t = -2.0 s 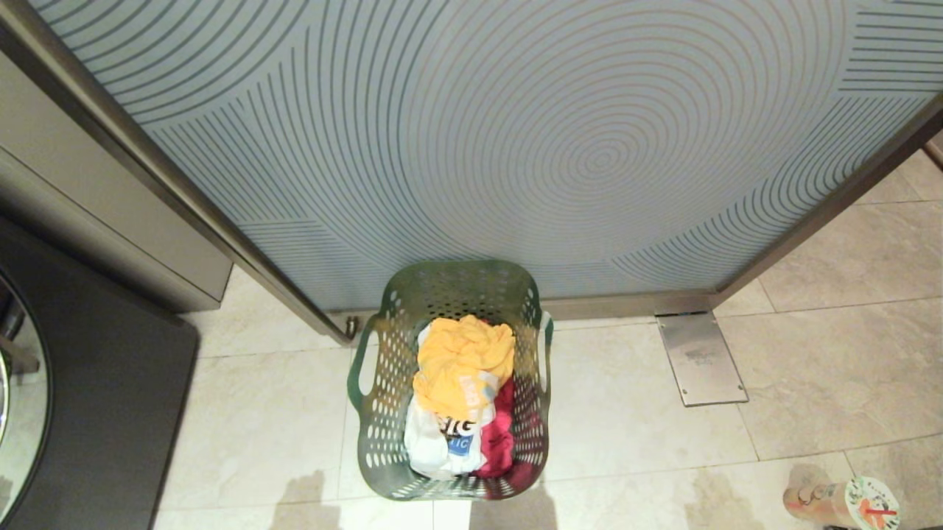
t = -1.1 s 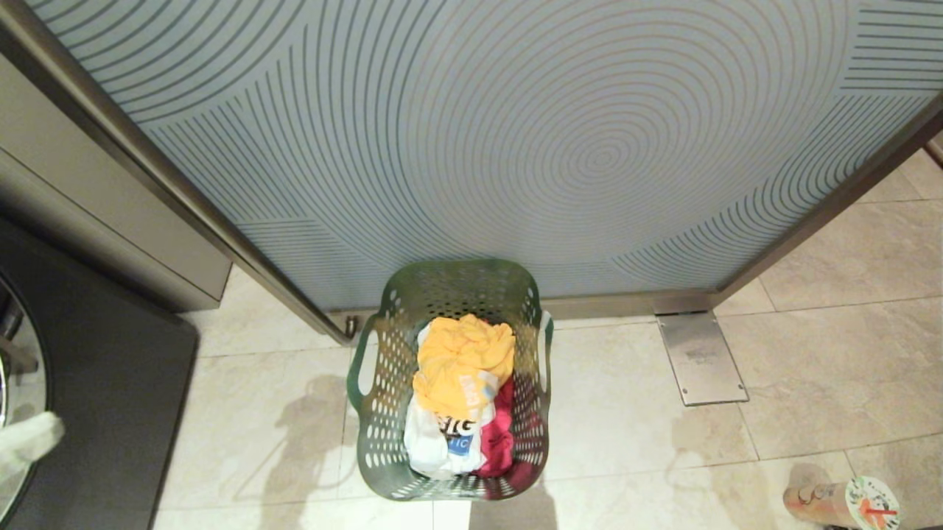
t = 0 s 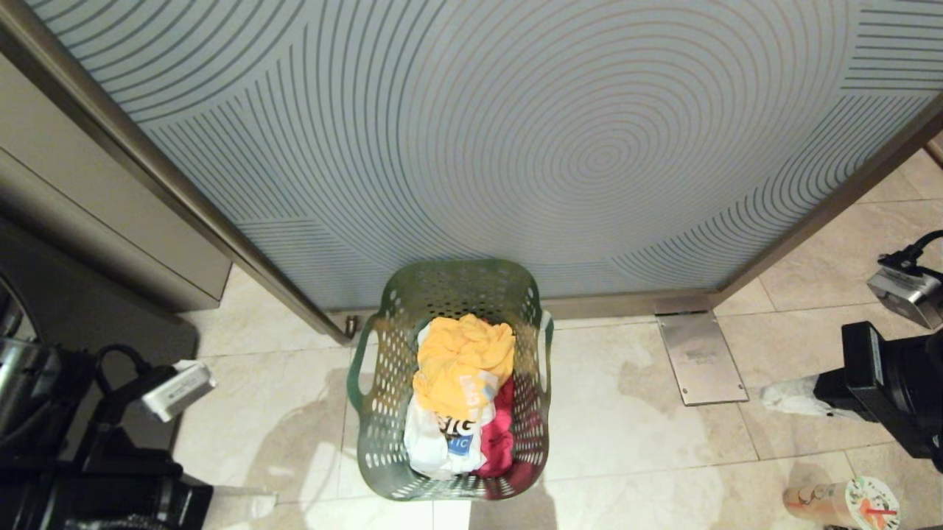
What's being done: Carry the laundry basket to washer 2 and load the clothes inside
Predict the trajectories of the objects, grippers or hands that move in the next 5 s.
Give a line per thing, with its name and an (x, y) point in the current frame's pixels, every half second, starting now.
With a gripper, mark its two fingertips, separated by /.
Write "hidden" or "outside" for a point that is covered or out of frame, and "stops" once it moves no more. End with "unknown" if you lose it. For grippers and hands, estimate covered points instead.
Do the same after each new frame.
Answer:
robot's left gripper: (265, 496)/(277, 501) (291, 480)/(339, 496) (284, 397)/(353, 409) (293, 383)/(364, 395) (312, 367)/(379, 379) (316, 365)/(380, 377) (329, 374)/(392, 383) (345, 380)/(407, 386) (350, 383)/(412, 389) (355, 378)/(416, 384) (368, 374)/(428, 374)
robot's right gripper: (761, 393)/(765, 396) (694, 391)/(736, 422) (667, 391)/(732, 420) (613, 373)/(670, 392) (579, 359)/(632, 376) (562, 344)/(613, 361) (540, 333)/(589, 349) (520, 325)/(565, 341) (493, 306)/(536, 326) (477, 319)/(522, 339) (473, 329)/(518, 348)

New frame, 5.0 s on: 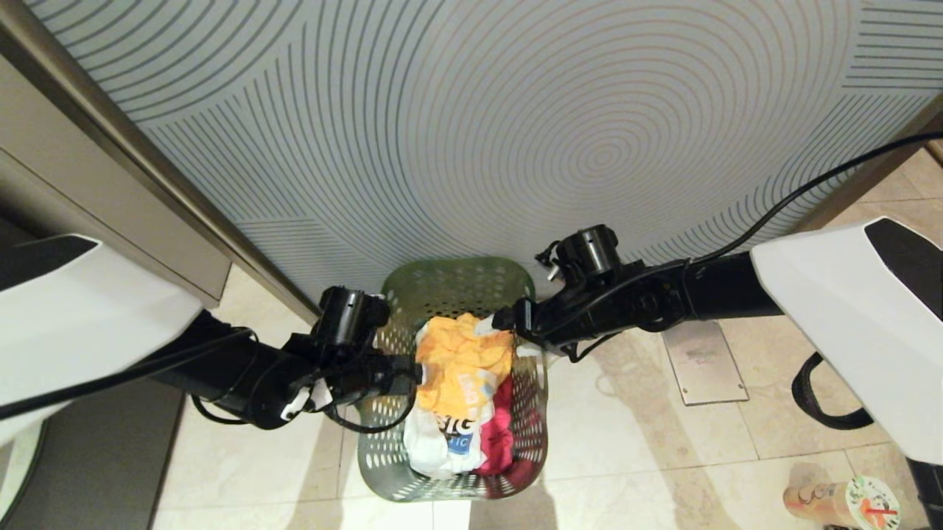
green laundry basket with clothes: (452, 380) (455, 380) (457, 381) (464, 386) (472, 391) (482, 398) (489, 404) (487, 407) (482, 409) stops
robot's left gripper: (368, 374)/(428, 374) (381, 370)/(439, 364) (391, 372)/(431, 368) (408, 379)/(415, 378) (418, 383)/(426, 382) (426, 381)/(433, 380) (437, 384)/(445, 384) (436, 389)/(444, 388) (436, 389)/(444, 388) (437, 388)/(445, 387) (444, 390)/(453, 390)
robot's right gripper: (473, 329)/(518, 348) (473, 333)/(519, 352) (477, 339)/(515, 354) (497, 346)/(501, 348) (493, 343)/(498, 345) (510, 352)/(515, 354) (515, 349)/(520, 350) (514, 353)/(518, 354) (499, 354)/(504, 355) stops

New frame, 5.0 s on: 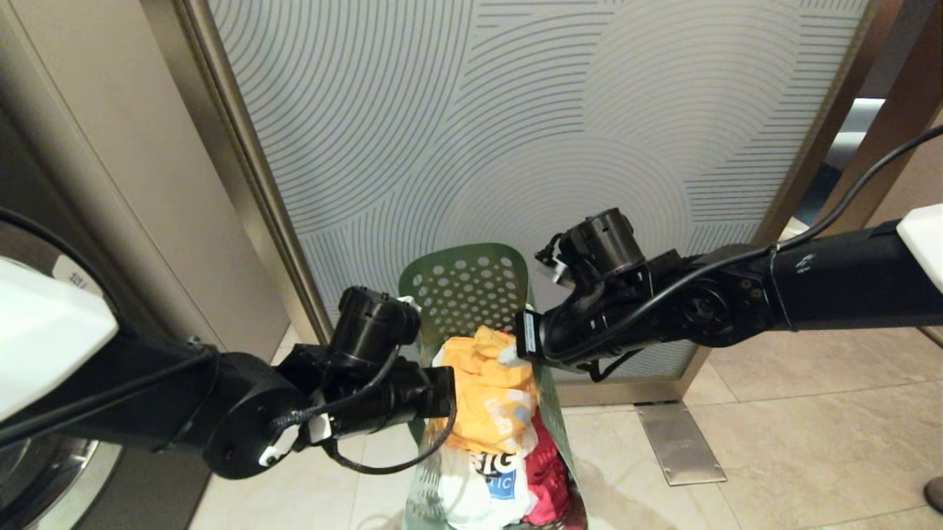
green laundry basket with clothes: (483, 417) (485, 424) (483, 427) (488, 429) (488, 433) (485, 437) (483, 440) (487, 443) (501, 446) (518, 448) (534, 445)
robot's left gripper: (444, 390)/(453, 390) (448, 392)/(457, 392) (449, 390)/(457, 390) (450, 389)/(458, 388) (450, 388)/(458, 388) (451, 390)/(460, 389) (453, 393)/(461, 393) (457, 397)/(466, 397) (470, 403)/(478, 403) (499, 413)/(508, 414) (527, 425)/(536, 426)
robot's right gripper: (495, 356)/(500, 357) (495, 357)/(500, 358) (493, 359)/(497, 360) (490, 362)/(495, 363) (490, 365)/(495, 366) (490, 370)/(495, 371) (492, 378)/(497, 379) (497, 381)/(502, 382) (508, 385)/(513, 386) (535, 409)/(540, 410) (571, 399)/(576, 400)

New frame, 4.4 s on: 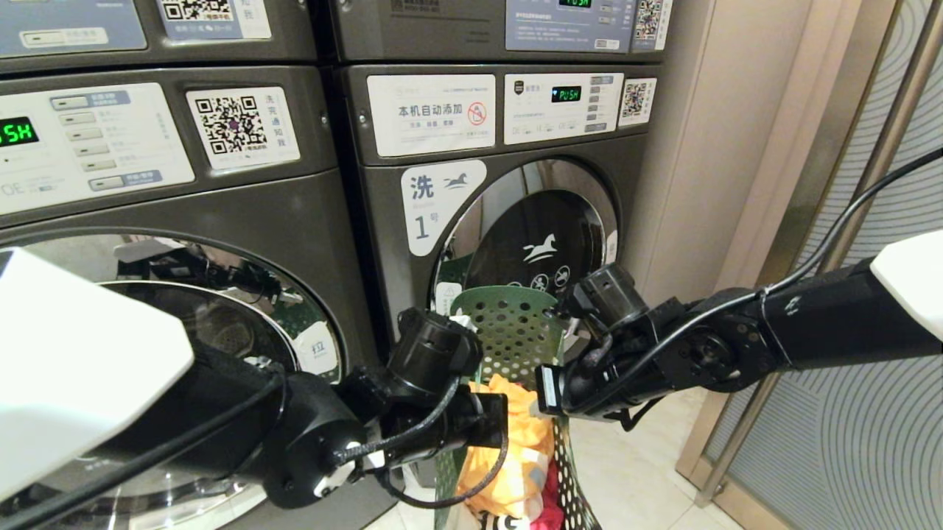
green laundry basket with clothes: (514, 449) (531, 445) (548, 442) (560, 438) (552, 435) (542, 428) (537, 419) (539, 417) (542, 416) (541, 407) (536, 406)
robot's left gripper: (493, 411)/(502, 412) (522, 422)/(531, 424) (549, 441)/(558, 443) (552, 447)/(562, 449) (535, 449)/(544, 451) (526, 457)/(535, 459) (527, 460)/(536, 461) (528, 453)/(538, 455) (490, 439)/(536, 444) (450, 385)/(511, 385) (396, 398)/(469, 400)
robot's right gripper: (528, 408)/(534, 408) (566, 401)/(571, 402) (582, 392)/(587, 393) (575, 376)/(579, 377) (563, 378)/(568, 378) (558, 375)/(562, 376) (556, 366)/(560, 367) (556, 366)/(560, 366) (565, 366)/(569, 366) (578, 361)/(581, 361) (579, 353)/(583, 353)

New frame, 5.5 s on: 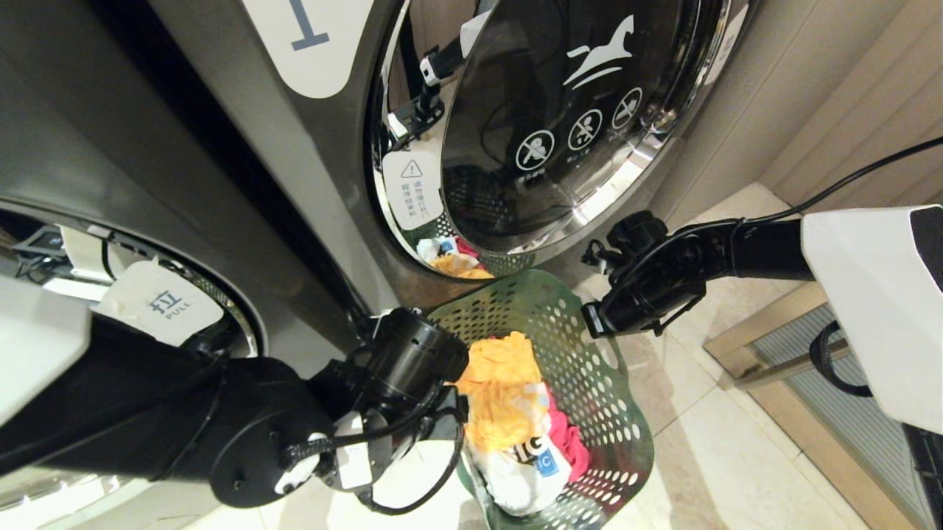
robot's left gripper: (389, 402)/(466, 403) (389, 403)/(467, 402) (385, 398)/(465, 396) (382, 394)/(462, 391) (358, 389)/(404, 386) (246, 402)/(249, 401) (31, 490)/(36, 488) outside outside outside outside
robot's right gripper: (582, 335)/(586, 334) (585, 336)/(593, 334) (579, 341)/(613, 336) (576, 328)/(623, 324) (612, 343)/(640, 340) (737, 402)/(740, 402) (927, 496)/(931, 495) outside outside outside outside

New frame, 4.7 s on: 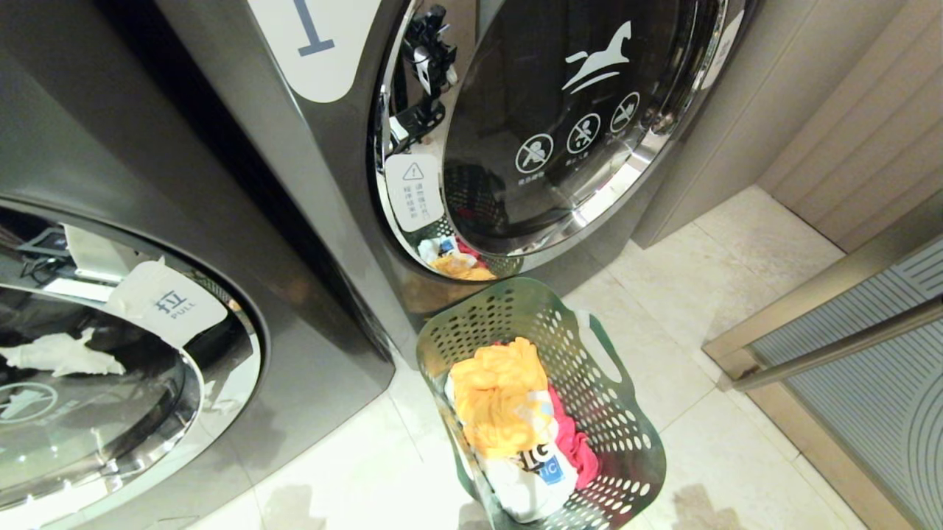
green laundry basket with clothes: (539, 406) (539, 406) (539, 406) (538, 413) (536, 428) (535, 442) (534, 451) (539, 461) (631, 478) (712, 507) (741, 520)

